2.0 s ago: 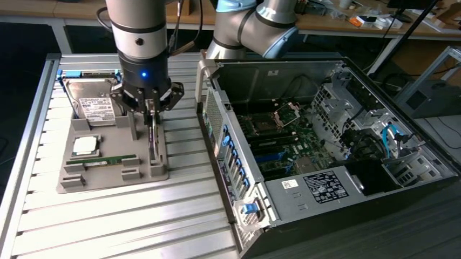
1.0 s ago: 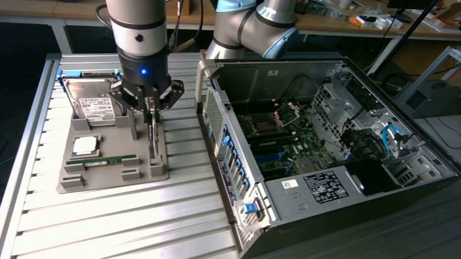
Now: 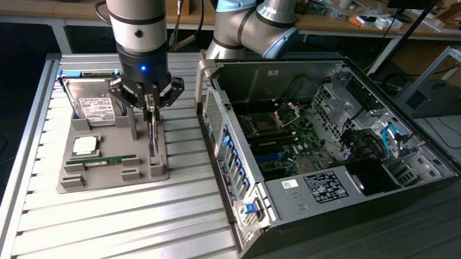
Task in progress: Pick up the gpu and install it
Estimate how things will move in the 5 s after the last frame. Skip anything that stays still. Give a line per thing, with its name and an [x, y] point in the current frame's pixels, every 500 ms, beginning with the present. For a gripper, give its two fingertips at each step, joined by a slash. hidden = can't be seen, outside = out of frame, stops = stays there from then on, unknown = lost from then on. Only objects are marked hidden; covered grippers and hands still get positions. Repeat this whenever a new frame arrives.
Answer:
graphics card: [151, 124] [151, 123] [151, 122] [151, 121] [151, 120] [151, 119] [151, 118] [151, 117] stops
gripper: [155, 117]/[147, 118] [155, 115]/[146, 116] [155, 115]/[146, 115] [155, 113]/[146, 114] [155, 113]/[146, 113] [155, 112]/[146, 112] [155, 110]/[146, 111] [155, 110]/[146, 110] stops

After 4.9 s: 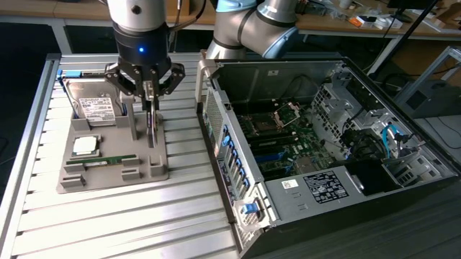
graphics card: [151, 114] [151, 113] [151, 112] [151, 110] [150, 109] [150, 107] [150, 106] [150, 105] [150, 104] stops
gripper: [155, 106]/[146, 107] [154, 105]/[146, 106] [154, 104]/[145, 104] [154, 103]/[145, 103] [154, 101]/[145, 102] [154, 100]/[145, 100] [154, 99]/[145, 99] [154, 98]/[145, 98] [154, 96]/[145, 97] stops

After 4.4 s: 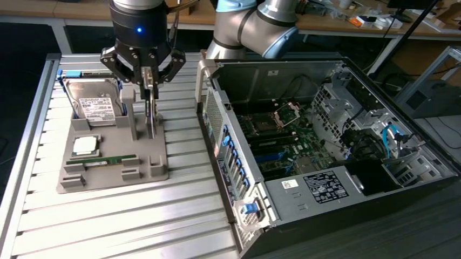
graphics card: [150, 103] [150, 101] [149, 100] [149, 98] [149, 96] [149, 95] [149, 93] [149, 92] [149, 90] stops
gripper: [154, 95]/[145, 96] [154, 94]/[144, 94] [154, 93]/[144, 93] [154, 91]/[144, 91] [154, 89]/[144, 89] [154, 88]/[144, 88] [153, 87]/[144, 87] [153, 85]/[144, 85] [153, 83]/[143, 83] stops

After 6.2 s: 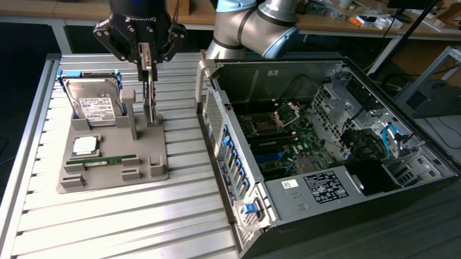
graphics card: [148, 84] [148, 83] [148, 81] [148, 80] [148, 79] [148, 77] [148, 76] [148, 75] [147, 73] stops
gripper: [153, 77]/[143, 77] [153, 76]/[143, 76] [153, 74]/[143, 74] [153, 73]/[142, 73] [153, 72]/[142, 72] [152, 71]/[142, 71] [152, 69]/[142, 69] [152, 68]/[142, 67] [152, 66]/[142, 66] stops

